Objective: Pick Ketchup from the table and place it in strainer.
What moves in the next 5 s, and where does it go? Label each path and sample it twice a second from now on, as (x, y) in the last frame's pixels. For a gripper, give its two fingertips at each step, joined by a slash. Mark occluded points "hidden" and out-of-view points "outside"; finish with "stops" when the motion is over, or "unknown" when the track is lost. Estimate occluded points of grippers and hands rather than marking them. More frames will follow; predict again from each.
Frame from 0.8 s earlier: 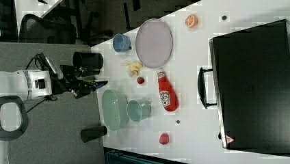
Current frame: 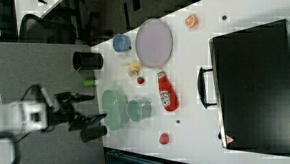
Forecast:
red ketchup bottle: (167, 92) (167, 92) (167, 92) (168, 92) (168, 92) (152, 90) (122, 87) (91, 84) (96, 102) (102, 111) (107, 111)
black robot gripper: (106, 115)/(94, 97) (141, 107)/(128, 98) (160, 102)/(147, 97) (167, 100)/(154, 96) (174, 98)/(162, 94) (162, 95)/(150, 92) (133, 92)/(121, 90) (104, 89)/(91, 89) (106, 106)/(96, 104) (107, 113)/(98, 111) (106, 110)/(97, 109)

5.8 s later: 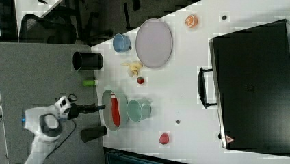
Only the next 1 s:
black robot gripper: (106, 106)/(96, 105) (111, 103)/(100, 94) (117, 100)/(105, 83)

